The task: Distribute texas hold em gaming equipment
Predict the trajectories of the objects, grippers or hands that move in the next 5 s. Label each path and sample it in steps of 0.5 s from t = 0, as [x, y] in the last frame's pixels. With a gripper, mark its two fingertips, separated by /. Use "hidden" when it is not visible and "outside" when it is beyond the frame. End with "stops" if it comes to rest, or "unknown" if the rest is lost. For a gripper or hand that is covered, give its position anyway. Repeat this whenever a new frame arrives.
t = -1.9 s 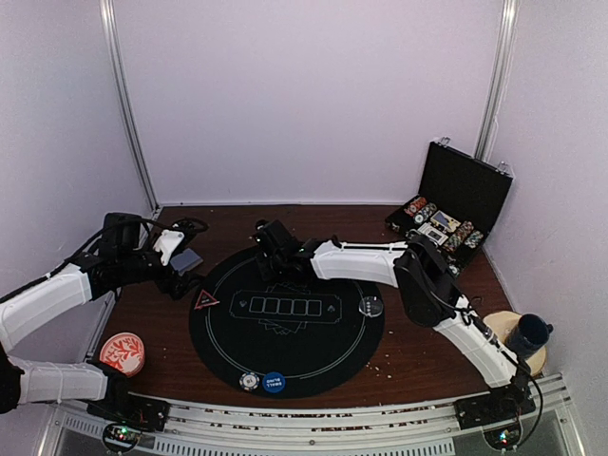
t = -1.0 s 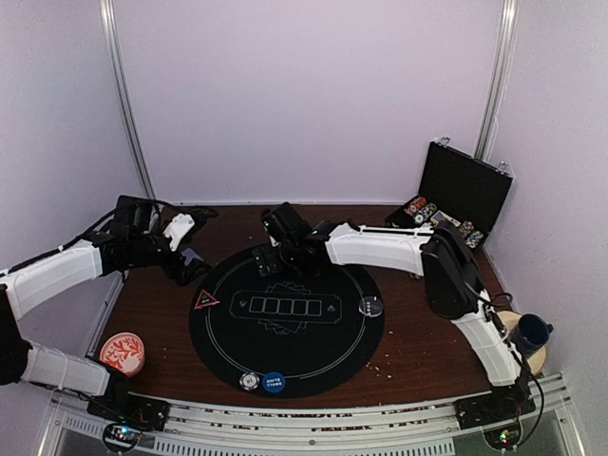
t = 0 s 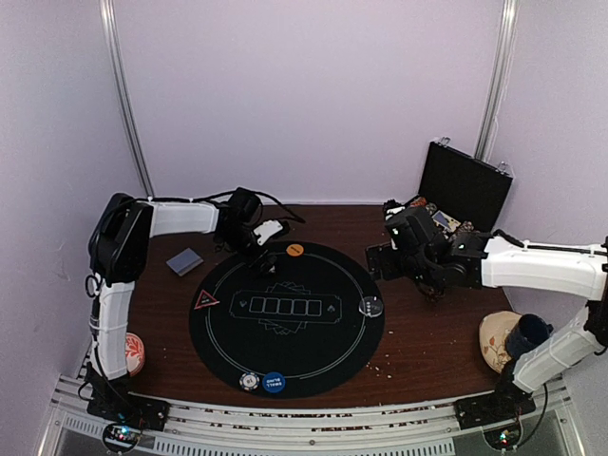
white and blue poker chips: [269, 268] hidden hidden hidden hidden hidden hidden [279, 247] stops
left gripper: [257, 277]/[276, 260] [259, 276]/[276, 263] [262, 270]/[279, 259] [265, 265]/[282, 254] [269, 260]/[285, 249] [271, 253]/[287, 243] [270, 254]/[288, 242] [247, 234]/[270, 221] [230, 253]/[254, 237] [259, 247]/[280, 233] [256, 253]/[277, 239]
right gripper: [373, 279]/[368, 250] [372, 275]/[369, 244] [373, 274]/[369, 244] [374, 274]/[370, 244] [374, 274]/[370, 243] [373, 274]/[369, 244] [374, 273]/[370, 242] [394, 259]/[391, 232] [404, 254]/[402, 228] [400, 262]/[399, 235] [400, 266]/[400, 238]

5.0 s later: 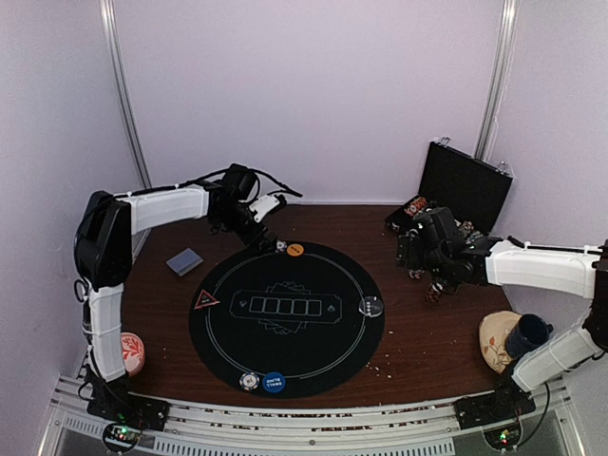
left gripper: [256, 253]/[277, 239] [212, 294]/[236, 277] [200, 304]/[224, 287] stops
right gripper: [400, 266]/[400, 238] [409, 274]/[411, 247] [403, 274]/[405, 250] [398, 273]/[399, 252] [403, 273]/[404, 255] [407, 274]/[408, 256] [408, 273]/[409, 257] [408, 273]/[409, 258] [407, 272]/[408, 258] [394, 280]/[393, 264] [372, 294]/[370, 277]

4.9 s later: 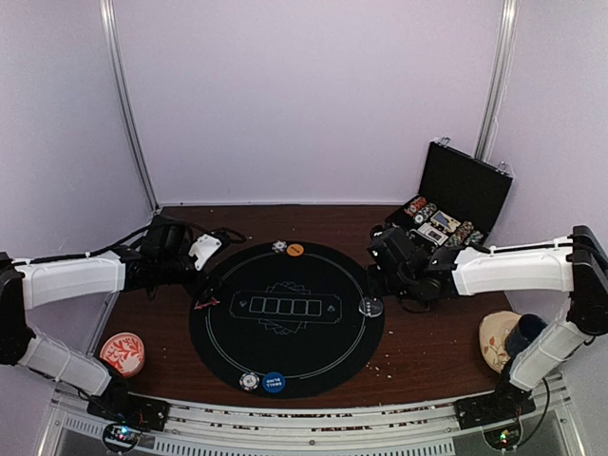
right gripper: [372, 293]/[371, 276] [369, 307]/[368, 290] [366, 321]/[366, 304] [364, 331]/[363, 314] [364, 333]/[361, 312] [375, 317]/[373, 290] [401, 298]/[401, 272] [422, 293]/[423, 269] [427, 285]/[430, 261] [431, 277]/[434, 254] [435, 275]/[438, 256]

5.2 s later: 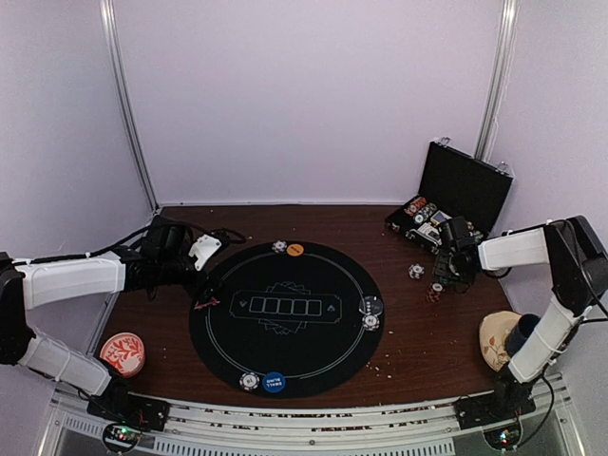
left gripper: [199, 303]/[223, 284] [199, 303]/[223, 284] [199, 303]/[223, 284] [199, 303]/[223, 284] [199, 301]/[222, 282] [195, 297]/[217, 278] [192, 294]/[212, 275] stops
right gripper: [436, 275]/[440, 257] [438, 276]/[442, 261] [438, 275]/[442, 261] [437, 272]/[439, 257] [390, 270]/[389, 254] [307, 302]/[305, 285] [245, 343]/[244, 326] [237, 365]/[234, 349] [231, 385]/[225, 369] [233, 388]/[224, 369] [234, 391]/[223, 369]

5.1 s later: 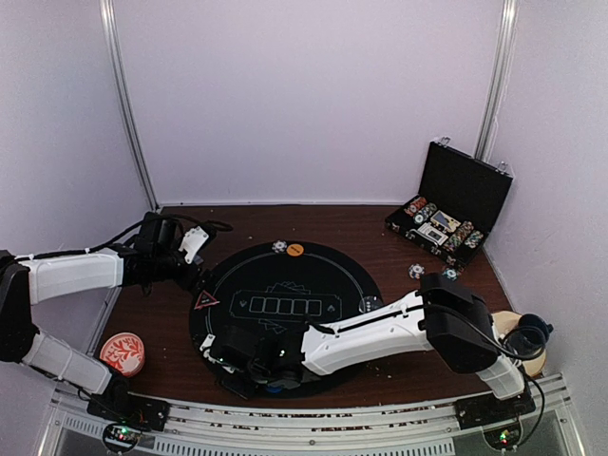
right gripper: [235, 391]/[223, 369] [277, 346]/[268, 320] [375, 273]/[373, 247] [428, 270]/[431, 246] [432, 277]/[437, 254] [434, 277]/[438, 257] [435, 277]/[440, 260] [437, 277]/[441, 263] [436, 276]/[440, 262] [422, 269]/[424, 254] [340, 266]/[339, 249]

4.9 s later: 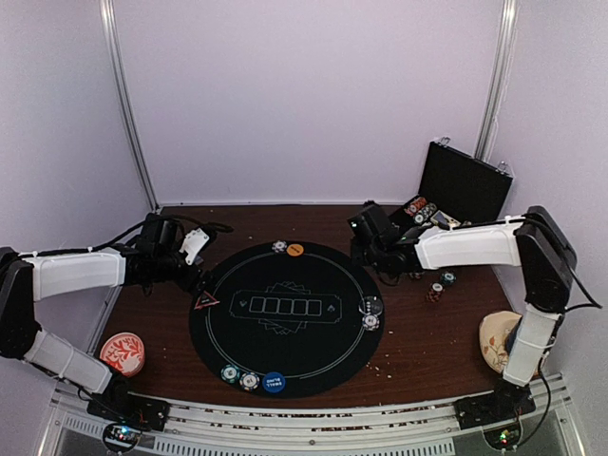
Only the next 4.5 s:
left gripper: [193, 295]/[214, 276] [191, 294]/[211, 274] [192, 294]/[212, 274] [199, 298]/[221, 279] [236, 312]/[261, 299] [246, 304]/[274, 289] [249, 299]/[274, 284] [247, 292]/[271, 278] [249, 289]/[271, 277] [252, 286]/[271, 276]
right gripper: [353, 261]/[352, 245] [275, 287]/[273, 270] [258, 297]/[255, 278] [267, 298]/[261, 274] [339, 266]/[333, 239] [362, 300]/[355, 272] [365, 294]/[359, 265] stops

